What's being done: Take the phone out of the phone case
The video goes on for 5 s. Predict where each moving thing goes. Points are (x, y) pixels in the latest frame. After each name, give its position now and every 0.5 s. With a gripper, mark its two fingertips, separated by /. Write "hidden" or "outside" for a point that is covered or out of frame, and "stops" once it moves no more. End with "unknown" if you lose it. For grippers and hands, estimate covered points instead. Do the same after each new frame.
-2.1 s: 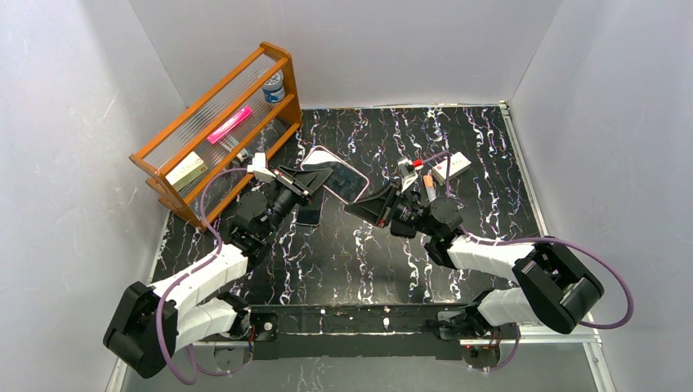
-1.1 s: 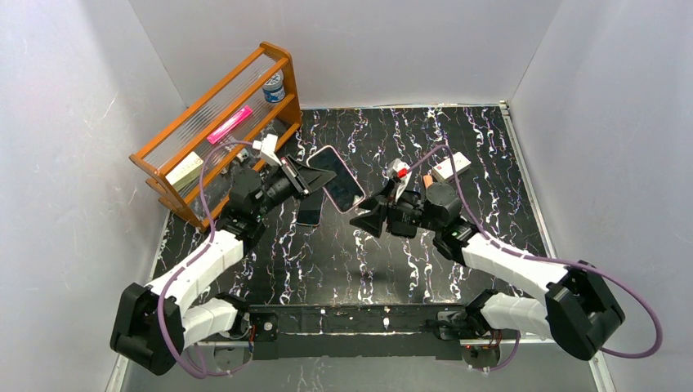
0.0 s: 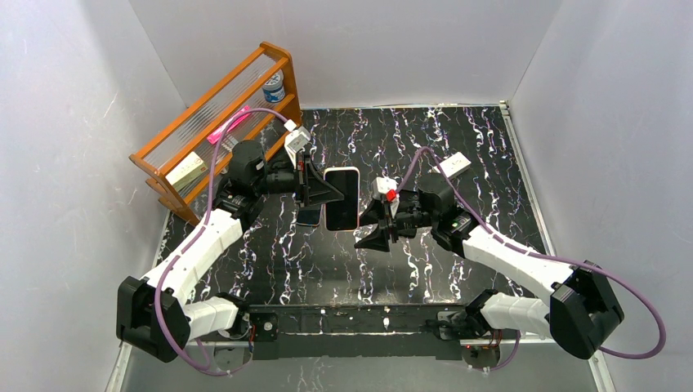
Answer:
dark-screen phone with reddish edge: (341, 198) (342, 198) (342, 198) (344, 199) (343, 196) (340, 190) (336, 182) (337, 177) stops
pale pink phone case: (341, 198) (342, 198) (342, 198) (344, 199) (343, 196) (340, 190) (336, 182) (337, 177) stops
robot's left gripper: (343, 195)/(343, 195) (343, 194)/(343, 195) (344, 193)/(344, 194) (346, 195)/(346, 195) (345, 191)/(345, 191) (341, 186)/(341, 186) (335, 178)/(335, 178) (340, 172)/(340, 172) (340, 169)/(340, 169) (340, 168)/(339, 168) (336, 166)/(335, 165)
robot's right gripper: (354, 245)/(353, 225) (350, 237)/(349, 225) (349, 235)/(348, 230) (350, 237)/(349, 231) (348, 230)/(348, 224) (349, 223)/(349, 218) (350, 212)/(350, 208) (350, 209)/(350, 206) (350, 205)/(352, 199) (354, 203)/(357, 197) (358, 193)/(360, 189)

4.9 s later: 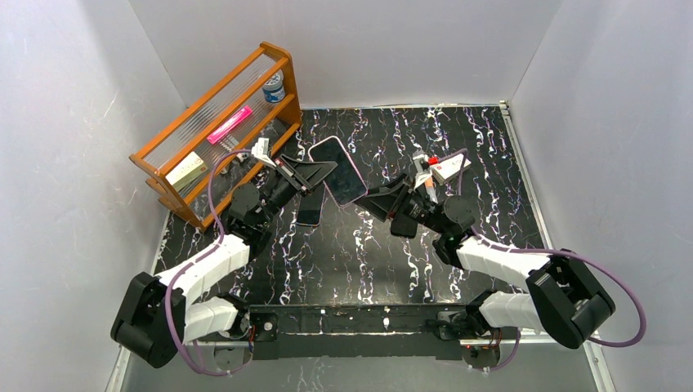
dark-screen phone with reddish edge: (338, 171) (338, 177) (342, 178) (343, 184) (350, 186) (353, 191) (355, 193) (356, 200) (350, 199) (351, 204) (337, 206)
pale pink phone case: (338, 171) (338, 177) (342, 178) (343, 184) (350, 186) (353, 191) (355, 193) (358, 199) (358, 197) (381, 186) (409, 189)
robot's left gripper: (336, 165)/(336, 164) (337, 173)/(337, 172) (341, 172)/(340, 171) (339, 185)/(347, 175) (339, 190)/(364, 191) (355, 201)/(371, 209) (356, 201)/(367, 209) (358, 205)/(359, 206) (353, 205)/(353, 206) (352, 209)/(353, 209) (340, 207)/(340, 207)
robot's right gripper: (356, 196)/(359, 191) (356, 188)/(358, 185) (350, 184)/(350, 184) (352, 190)/(352, 190) (359, 193)/(360, 193) (361, 197)/(362, 197) (360, 198)/(360, 198) (360, 201)/(361, 201) (360, 201)/(361, 202) (382, 192)/(383, 193) (415, 196)/(416, 197)

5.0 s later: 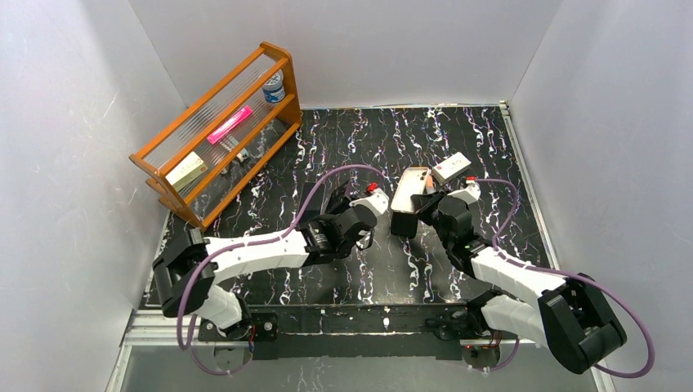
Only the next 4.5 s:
pale pink phone case: (409, 189) (409, 189) (406, 189) (397, 191) (387, 193) (378, 201) (375, 208) stops
robot's left gripper: (340, 206)/(340, 207) (340, 208)/(341, 208) (336, 211)/(338, 212) (327, 213)/(338, 223) (322, 211)/(343, 226) (313, 201)/(343, 209) (286, 183)/(318, 183) (273, 185)/(307, 184) (255, 186)/(290, 184) (190, 197)/(224, 186)
robot's right gripper: (415, 197)/(416, 197) (414, 196)/(415, 197) (413, 197)/(414, 197) (409, 199)/(410, 200) (395, 199)/(396, 200) (386, 204)/(387, 205) (383, 212)/(386, 214) (375, 215)/(389, 222) (387, 203)/(414, 211) (455, 188)/(485, 197)

